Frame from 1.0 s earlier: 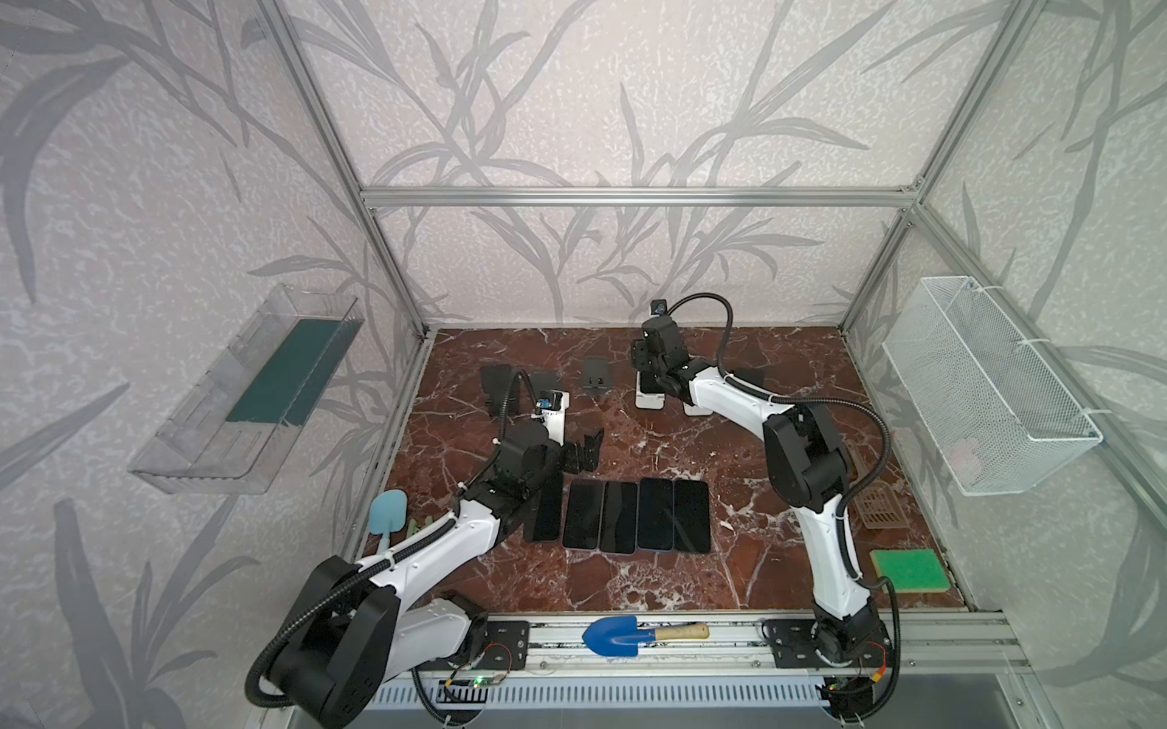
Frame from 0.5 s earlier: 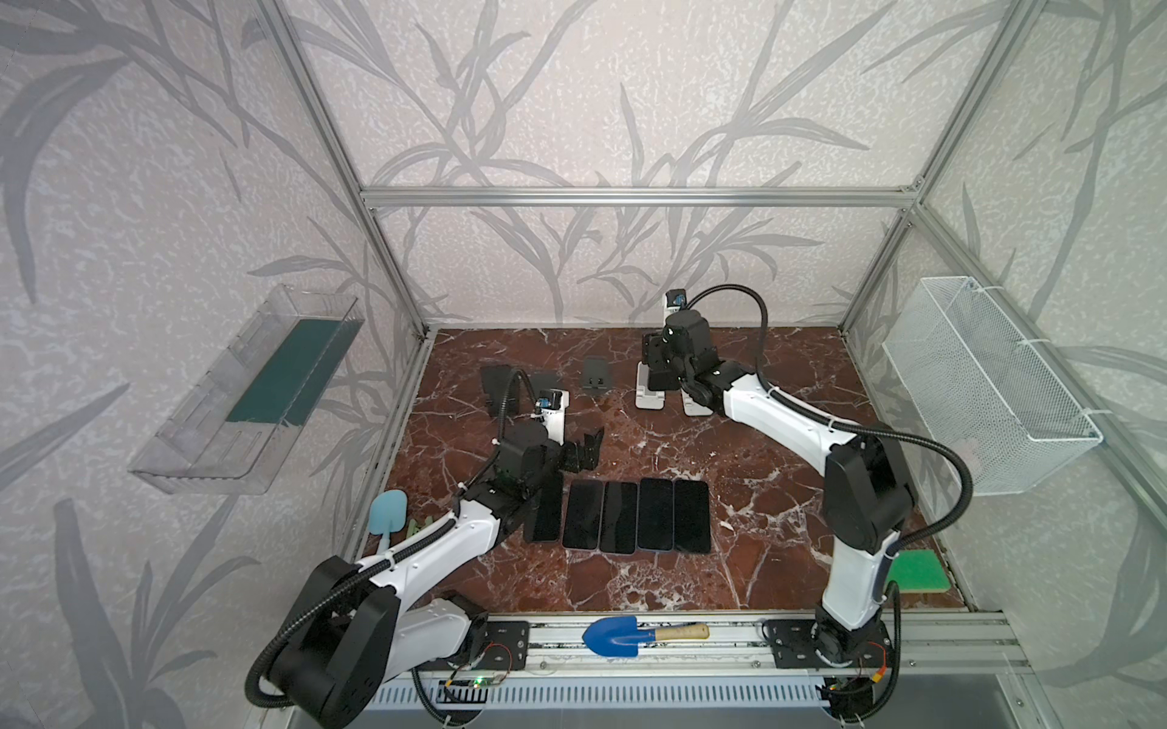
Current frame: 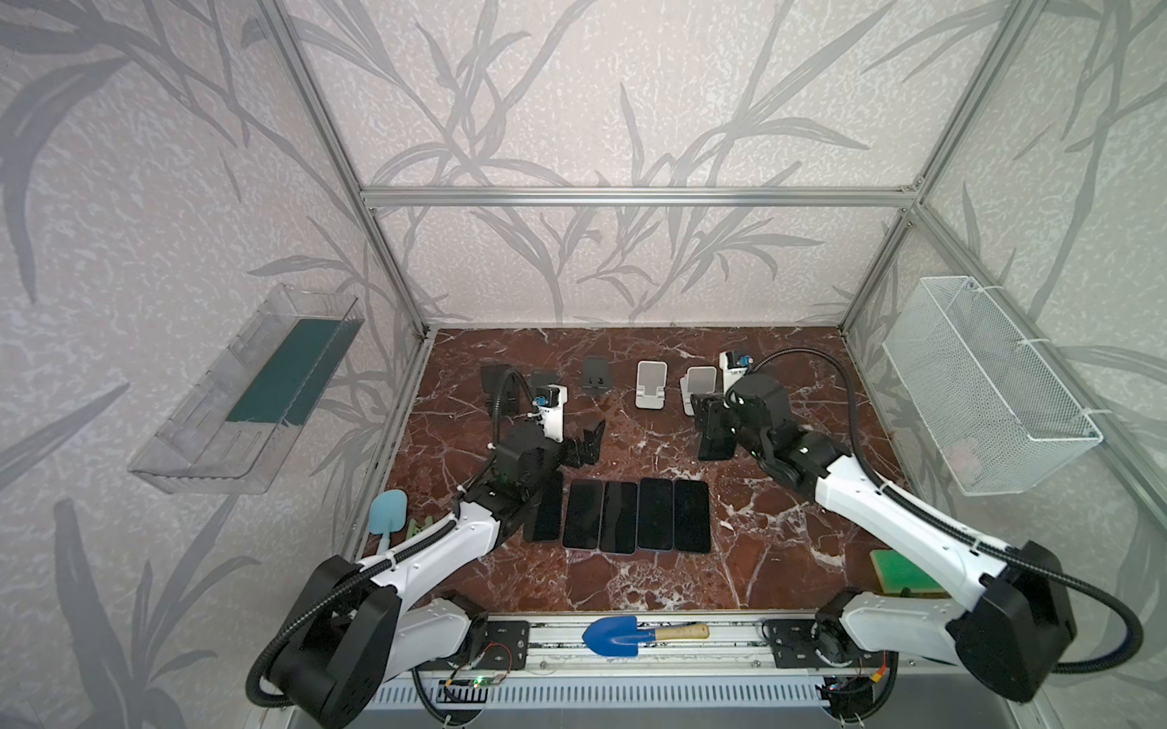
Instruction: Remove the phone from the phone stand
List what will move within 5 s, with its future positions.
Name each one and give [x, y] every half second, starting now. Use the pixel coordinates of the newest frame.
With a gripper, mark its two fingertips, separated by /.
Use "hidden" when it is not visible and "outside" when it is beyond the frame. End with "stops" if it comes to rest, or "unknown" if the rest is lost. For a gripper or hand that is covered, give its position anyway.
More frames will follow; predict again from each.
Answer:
black smartphone: [713, 428] [741, 488] [750, 503] [744, 508] [736, 511] stops
robot's left gripper: [565, 412]/[604, 422] [566, 421]/[604, 432] [562, 430]/[601, 441] [563, 435]/[601, 445] stops
robot's right gripper: [692, 396]/[723, 393] [717, 459]/[748, 457] [726, 475]/[758, 475] [718, 478]/[748, 478] [713, 482]/[743, 485] stops

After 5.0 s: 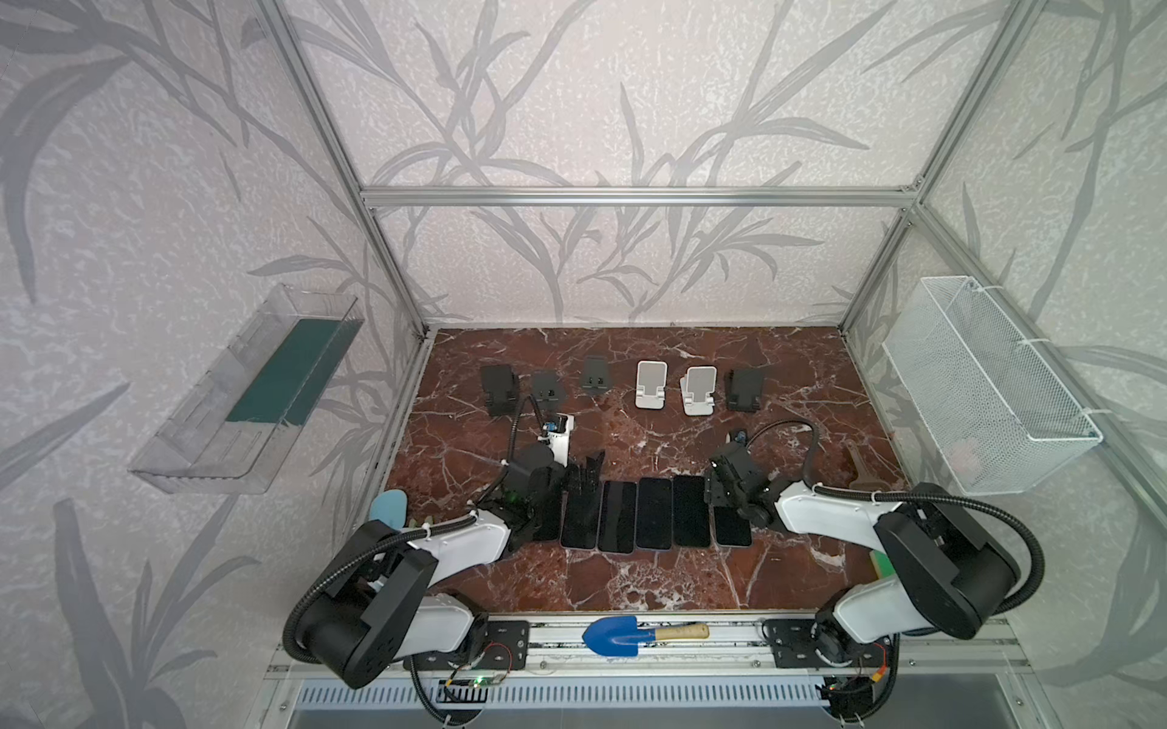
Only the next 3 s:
robot's left gripper: [567, 442]/[603, 453] [560, 435]/[599, 445] [499, 413]/[548, 409] [467, 420]/[515, 414] [457, 435]/[502, 428] [449, 418]/[493, 411] unknown
robot's right gripper: [708, 479]/[740, 481] [710, 477]/[749, 480] [731, 437]/[779, 439] [776, 441]/[825, 445] [757, 438]/[801, 436] [749, 420]/[791, 415] unknown

